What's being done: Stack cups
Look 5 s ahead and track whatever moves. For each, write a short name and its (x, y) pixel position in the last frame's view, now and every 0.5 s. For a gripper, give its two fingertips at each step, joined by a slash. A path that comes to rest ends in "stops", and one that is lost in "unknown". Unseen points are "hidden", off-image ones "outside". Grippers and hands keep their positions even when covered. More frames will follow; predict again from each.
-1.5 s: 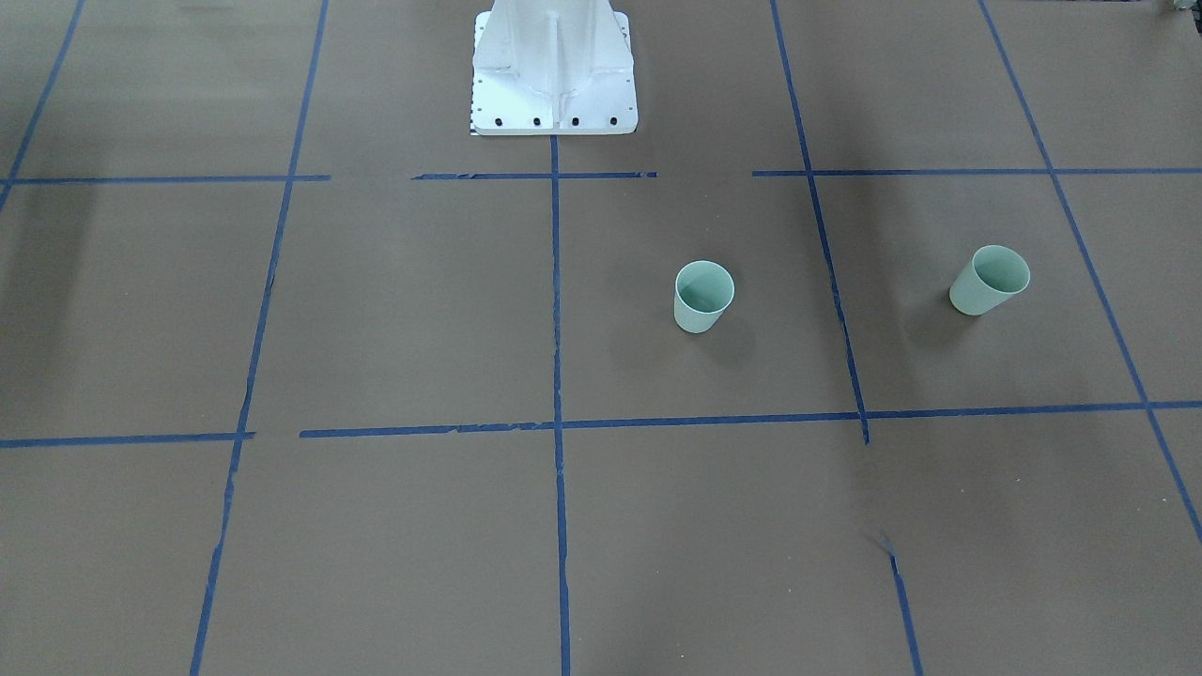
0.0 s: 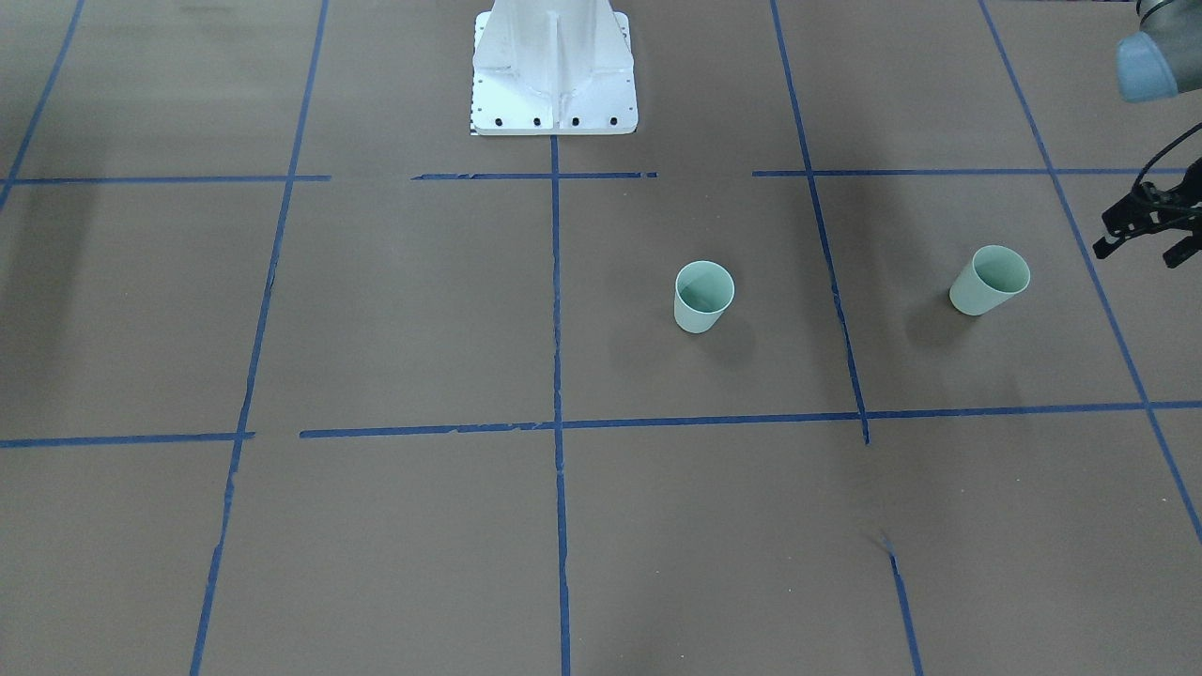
mint green cup: (990, 280) (990, 280) (990, 280) (979, 276) (940, 265) (865, 257) (736, 256) (717, 266) (712, 275) (709, 283) (706, 289)
robot's left gripper: (1165, 264)/(1100, 254) (1076, 275)/(1017, 272) (1044, 278)/(999, 276) (1017, 277)/(1016, 277) (1001, 253)/(999, 253) (877, 243)/(875, 244) (764, 244)/(762, 244) (742, 251)/(740, 252) (746, 254)/(734, 258) (779, 240)/(722, 257) (979, 264)/(904, 263)

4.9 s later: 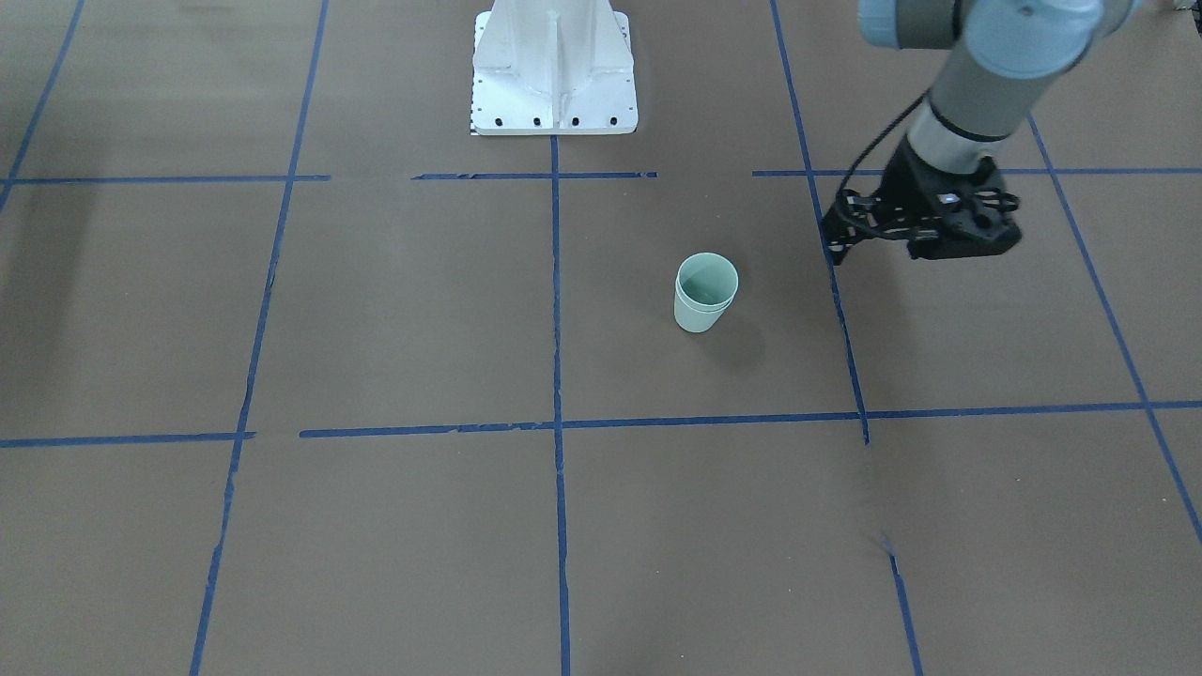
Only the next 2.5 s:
robot's left gripper: (907, 256)/(835, 261) outside/(1139, 240) outside outside stops

